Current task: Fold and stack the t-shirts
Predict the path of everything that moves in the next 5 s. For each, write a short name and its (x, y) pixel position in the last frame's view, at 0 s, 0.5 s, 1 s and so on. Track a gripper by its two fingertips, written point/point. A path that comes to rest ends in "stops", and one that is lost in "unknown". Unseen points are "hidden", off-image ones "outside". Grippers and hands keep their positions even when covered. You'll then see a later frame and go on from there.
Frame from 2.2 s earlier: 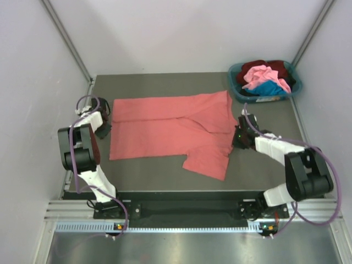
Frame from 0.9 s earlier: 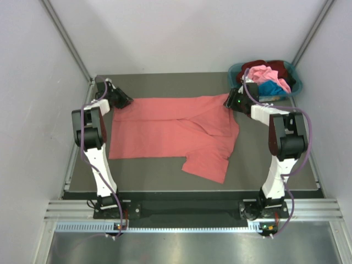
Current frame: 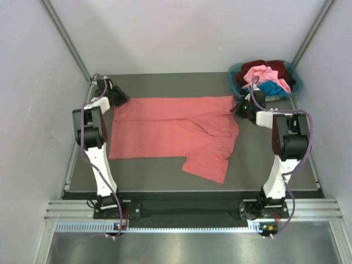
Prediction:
robot's left gripper: (126, 101)/(129, 98) (125, 102)/(128, 100) (182, 116)/(185, 115) (199, 131)/(203, 131) (203, 131)/(206, 130) (204, 130)/(208, 129) (205, 128)/(209, 127) (208, 128)/(211, 128) (210, 121)/(214, 120) (203, 127)/(207, 127) (202, 132)/(208, 131)
robot's right gripper: (232, 111)/(232, 111) (235, 112)/(238, 114) (231, 128)/(234, 129) (229, 133)/(232, 133) (229, 135)/(232, 135) (229, 135)/(232, 135) (229, 134)/(232, 135) stops

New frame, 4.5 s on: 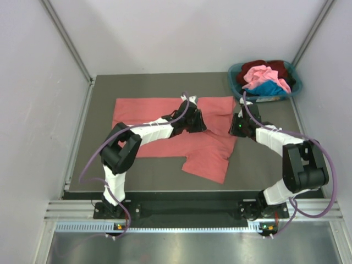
robot's left gripper: (202, 129)/(206, 128) (202, 132)/(208, 132) (203, 123)/(210, 122) (198, 126)/(202, 126) (197, 127)/(200, 126) (199, 127)/(202, 126) (202, 124)/(202, 124) (202, 122)/(202, 122) (199, 129)/(199, 129) stops

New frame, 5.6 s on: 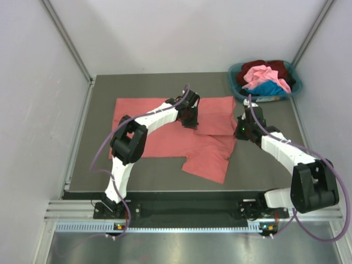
robot's left gripper: (196, 128)/(196, 128) (196, 129)/(196, 129) (196, 126)/(196, 126) (196, 127)/(196, 127) (188, 136)/(191, 136) (146, 119)/(150, 118) (132, 123)/(135, 121) (122, 122)/(127, 118) (116, 148)/(121, 141) (109, 149)/(114, 142) (106, 150)/(110, 143)
robot's right gripper: (235, 134)/(235, 134) (235, 134)/(235, 134) (235, 135)/(235, 135) (235, 135)/(235, 135) (233, 143)/(237, 143) (228, 130)/(231, 131) (235, 131)/(238, 132) (224, 137)/(236, 140) (215, 172)/(225, 176) (214, 174)/(223, 178) (215, 180)/(223, 184)

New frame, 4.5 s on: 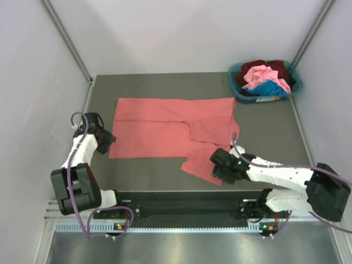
coral red t-shirt: (178, 135) (178, 135) (177, 134) (177, 134) (177, 133) (177, 132) (177, 131) (177, 128) (178, 126) (178, 123) (177, 121)
robot's left gripper: (109, 149)/(114, 142) (106, 150)/(110, 143) (108, 154)/(113, 147) (108, 155)/(112, 148) (112, 160)/(114, 153) (114, 157)/(114, 157) (113, 152)/(113, 152) (110, 142)/(110, 142) (113, 136)/(113, 136) (116, 125)/(116, 125) (116, 125)/(116, 125)
robot's right gripper: (214, 174)/(223, 178) (215, 180)/(223, 184) (217, 179)/(217, 179) (208, 171)/(208, 171) (209, 166)/(209, 166) (211, 163)/(211, 163) (223, 160)/(223, 160) (223, 152)/(223, 152) (228, 140)/(228, 140) (226, 129)/(226, 129) (227, 120)/(227, 120)

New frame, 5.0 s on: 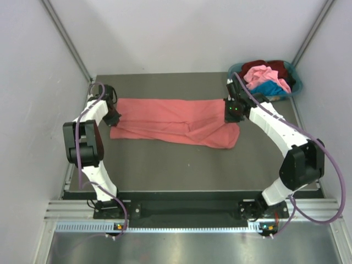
robot's left gripper: (116, 125)/(116, 125) (116, 124)/(116, 124) (116, 125)/(116, 125) (112, 119)/(117, 117) (111, 133)/(116, 131) (109, 137)/(113, 135) (108, 137)/(112, 134) (107, 137)/(111, 134) (114, 121)/(119, 117) (133, 122)/(138, 119) (136, 121)/(141, 119)
robot's right gripper: (228, 121)/(228, 121) (227, 113)/(227, 113) (227, 110)/(227, 110) (226, 109)/(226, 109) (225, 109)/(225, 109) (223, 104)/(223, 104) (227, 109)/(227, 109) (224, 107)/(229, 107) (209, 119)/(214, 121) (196, 126)/(201, 130) (193, 125)/(197, 129)

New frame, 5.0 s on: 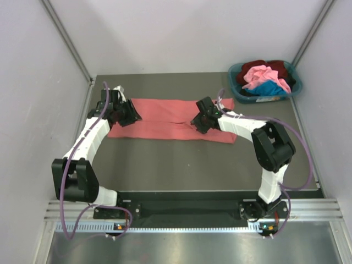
robot's left gripper: (135, 121)/(141, 119) (135, 121)/(141, 118) (134, 121)/(140, 118) (136, 121)/(142, 118) (138, 121)/(145, 118) (137, 120)/(145, 117) (135, 122)/(142, 117) (123, 133)/(127, 127) (114, 132)/(118, 125) (110, 131)/(115, 125) (136, 116)/(143, 112)
robot's right gripper: (192, 124)/(197, 129) (193, 127)/(197, 131) (193, 127)/(197, 131) (195, 130)/(195, 130) (194, 123)/(194, 123) (185, 111)/(185, 111) (191, 115)/(195, 116) (217, 135)/(218, 136) (224, 135)/(225, 135) (220, 132)/(223, 133) (221, 114)/(224, 116)

